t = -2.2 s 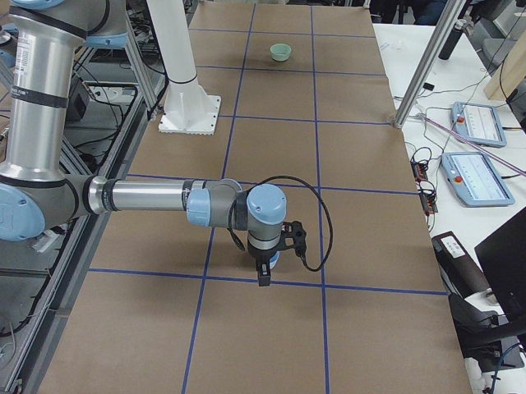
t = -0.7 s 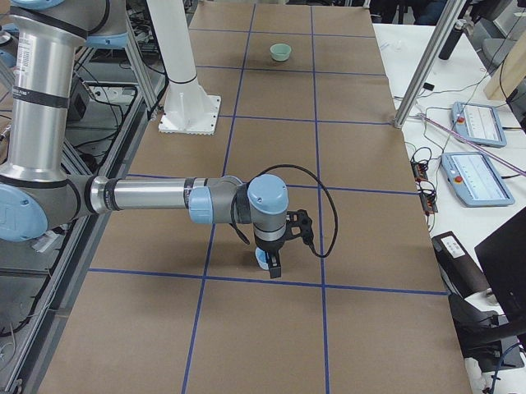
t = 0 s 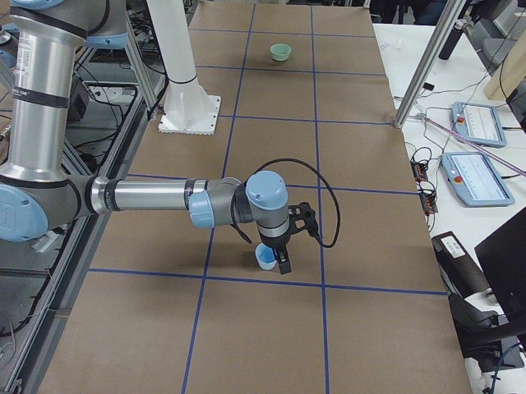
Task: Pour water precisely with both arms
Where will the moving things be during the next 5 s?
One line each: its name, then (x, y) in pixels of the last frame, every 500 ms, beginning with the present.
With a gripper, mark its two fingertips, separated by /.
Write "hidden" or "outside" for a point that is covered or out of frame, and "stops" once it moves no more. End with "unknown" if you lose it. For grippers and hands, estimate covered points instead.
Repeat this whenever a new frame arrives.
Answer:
pale green bowl: (280, 52) (280, 52) (280, 52) (280, 52) (280, 52) (282, 55) (285, 65) (289, 75) (291, 88) (288, 106) (287, 113)
robot's left gripper: outside outside/(303, 2) (299, 12)/(294, 18) (289, 30)/(285, 36) (283, 43)/(280, 49) (281, 49)/(280, 50) (282, 50)/(282, 50) (290, 58)/(290, 58) (291, 88)/(291, 88) (289, 105)/(289, 105) (287, 108)/(286, 110)

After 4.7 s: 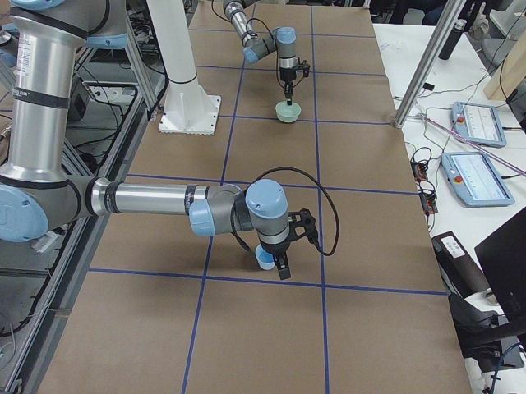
robot's left gripper: (288, 106)/(288, 107) (286, 106)/(285, 111) (289, 84)/(286, 92) (298, 49)/(292, 57) (312, 12)/(304, 20) outside/(308, 6) outside/(305, 2) stops
robot's right gripper: (276, 246)/(284, 273) (276, 246)/(284, 274) (277, 243)/(284, 271) (281, 228)/(285, 255) (281, 204)/(280, 229) (279, 191)/(274, 213) (274, 200)/(266, 220) (272, 211)/(260, 230) (272, 228)/(258, 247) (271, 238)/(255, 255) (271, 243)/(254, 259)

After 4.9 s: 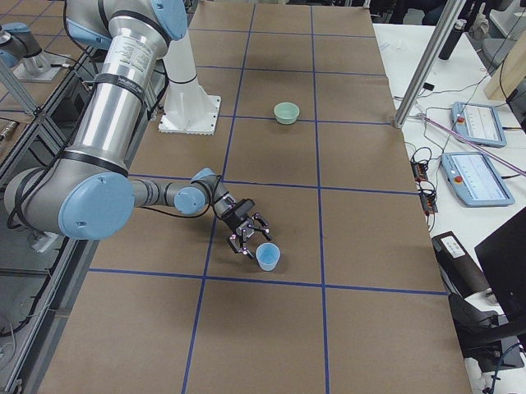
light blue cup: (267, 256) (267, 256) (267, 258) (270, 259) (277, 258) (289, 241) (302, 203) (311, 167) (299, 140) (289, 119) (284, 117)
robot's left gripper: outside/(305, 1) outside/(304, 1) outside/(303, 1) outside/(302, 1) outside/(302, 2) outside outside stops
robot's right gripper: (270, 242)/(254, 258) (273, 246)/(257, 263) (275, 253)/(258, 270) (279, 256)/(264, 271) (285, 258)/(272, 271) (301, 243)/(289, 255) (315, 201)/(308, 213) (316, 162)/(314, 172) (304, 129)/(307, 137) (286, 113)/(295, 119) (279, 112)/(290, 117)

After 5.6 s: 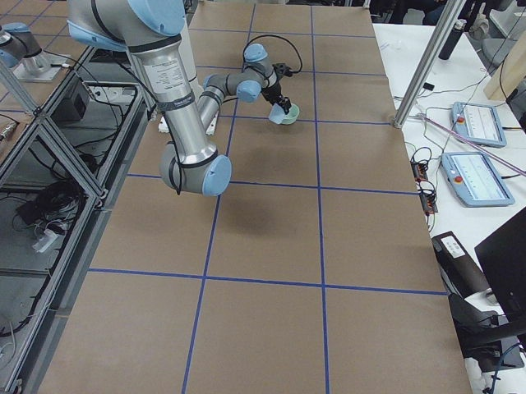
light blue cup: (279, 113) (277, 108) (276, 104) (277, 102) (277, 100) (277, 101) (278, 102) (278, 102) (278, 102) (280, 100) (283, 96)
robot's right gripper: (277, 108)/(287, 113) (275, 103)/(285, 107) (275, 100)/(285, 104) (275, 99)/(285, 103) (277, 98)/(287, 102) (277, 99)/(287, 103) (277, 102)/(287, 105) (277, 101)/(287, 105) (277, 100)/(287, 104) (279, 97)/(288, 101) (282, 93)/(291, 99)

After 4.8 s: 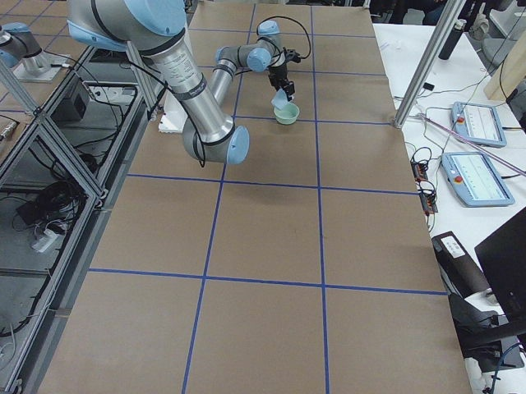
light blue cup: (281, 98) (287, 91) (295, 89) (302, 105) (304, 130) (304, 159) (303, 181) (302, 201) (303, 205) stops
robot's right gripper: (281, 96)/(290, 101) (285, 87)/(293, 94) (295, 83)/(301, 93) (305, 98)/(308, 108) (307, 126)/(308, 138) (307, 152)/(307, 164) (306, 181)/(306, 193) (305, 196)/(305, 209) (307, 195)/(308, 213) (316, 195)/(318, 213) (329, 192)/(332, 211)

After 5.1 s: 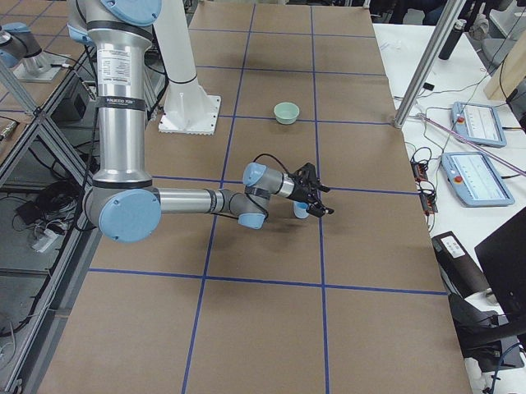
robot's left gripper: outside outside outside outside (312, 2)/(309, 9) (312, 20)/(310, 27) (309, 41)/(306, 48) (301, 63)/(297, 71) (285, 84)/(283, 93) (286, 94)/(287, 104) (283, 100)/(284, 109)
robot's right gripper: (330, 192)/(333, 212) (336, 209)/(342, 232) (331, 236)/(340, 262) (314, 264)/(324, 292) (294, 281)/(303, 311) (304, 263)/(312, 293) (303, 254)/(310, 284) stops

